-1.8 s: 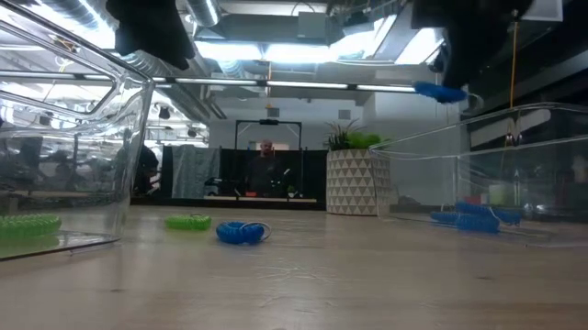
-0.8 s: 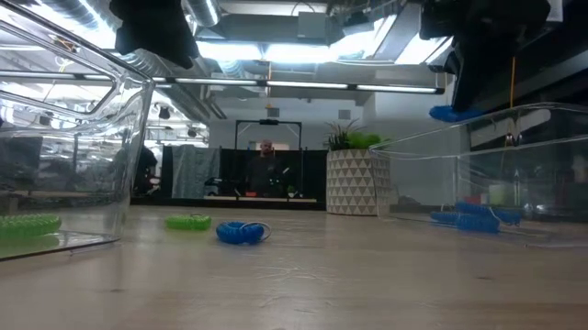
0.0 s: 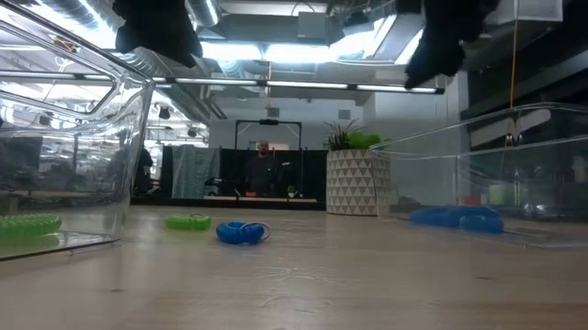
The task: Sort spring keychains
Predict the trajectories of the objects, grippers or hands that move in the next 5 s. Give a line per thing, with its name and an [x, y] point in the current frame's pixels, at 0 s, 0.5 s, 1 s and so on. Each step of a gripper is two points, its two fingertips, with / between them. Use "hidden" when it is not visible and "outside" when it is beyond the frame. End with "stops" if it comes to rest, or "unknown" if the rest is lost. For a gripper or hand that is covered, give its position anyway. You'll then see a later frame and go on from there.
blue spring keychain: [242, 233] [242, 233] [242, 233] [242, 233] [242, 233] [242, 233] [242, 233] [246, 232] [254, 230] [256, 178] [257, 113]
robot's left gripper: [194, 65]/[201, 57] [194, 65]/[201, 56] [194, 65]/[201, 56] [195, 65]/[201, 56] [194, 67]/[201, 58] [146, 88]/[154, 81] [153, 79]/[162, 72] stops
robot's right gripper: [413, 80]/[411, 93] outside/[344, 13] outside/[324, 5] [278, 12]/[282, 32] [255, 84]/[259, 97] [247, 134]/[253, 142] [232, 180]/[239, 184] [241, 233]/[246, 227] [250, 234]/[251, 232] [252, 231]/[252, 231] [258, 159]/[258, 160]

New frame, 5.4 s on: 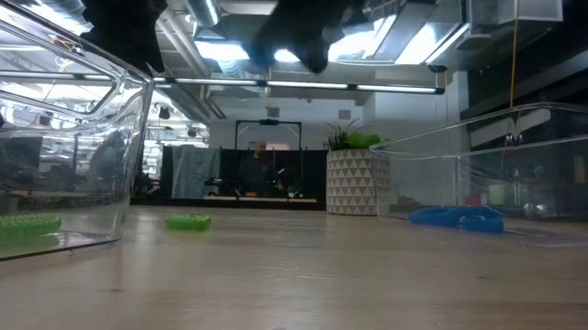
blue spring keychain: [258, 60] hidden hidden [364, 17] [409, 3] [462, 60] [486, 115] [483, 176] [477, 204] stops
robot's left gripper: [153, 80]/[162, 72] [155, 79]/[164, 73] [157, 79]/[165, 73] [157, 79]/[165, 72] [156, 79]/[165, 72] [158, 85]/[166, 79] [161, 89]/[169, 84] [163, 88]/[172, 83] [169, 85]/[178, 79] [169, 85]/[178, 79] [201, 63]/[208, 53]
robot's right gripper: [257, 60]/[257, 62] outside outside [347, 20]/[347, 22] outside [420, 6]/[420, 8] [475, 109]/[474, 110] [472, 134]/[472, 135] [466, 130]/[466, 136] [481, 122]/[480, 135] [395, 23]/[397, 49]

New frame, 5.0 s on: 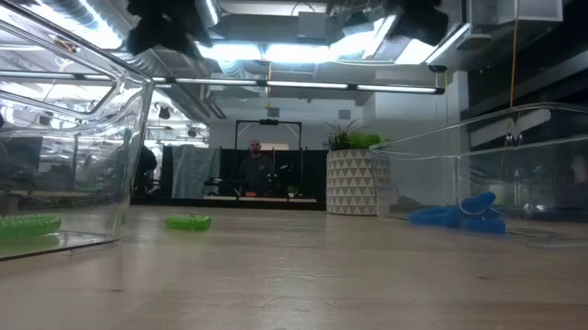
green spring keychain: [188, 222] [188, 222] [188, 222] [188, 222] [191, 222] [201, 189] [205, 93] [209, 21] hidden hidden hidden
robot's left gripper: [201, 63]/[208, 53] [223, 84]/[228, 72] [211, 158]/[213, 153] [187, 224]/[186, 225] [183, 232]/[182, 234] [190, 194]/[190, 194] [207, 102]/[208, 102] [212, 27]/[212, 26] outside outside outside
robot's right gripper: [395, 23]/[397, 49] outside outside outside outside outside outside stops

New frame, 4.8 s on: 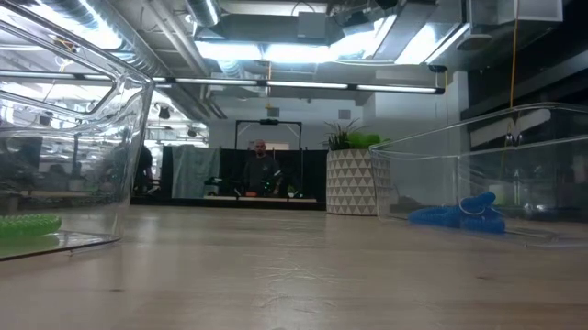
robot's left gripper: outside outside outside outside outside [129, 22]/outside outside outside outside [213, 11]/outside [165, 33]/[151, 2]
robot's right gripper: outside outside outside outside outside outside outside/[444, 5] [493, 12]/[472, 38] [478, 71]/[462, 89] stops

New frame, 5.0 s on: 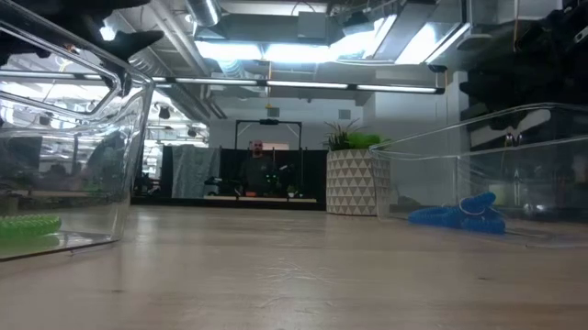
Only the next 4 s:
robot's left gripper: [165, 33]/[151, 2] [144, 44]/[125, 16] [146, 75]/[127, 53] [156, 90]/[143, 71] stops

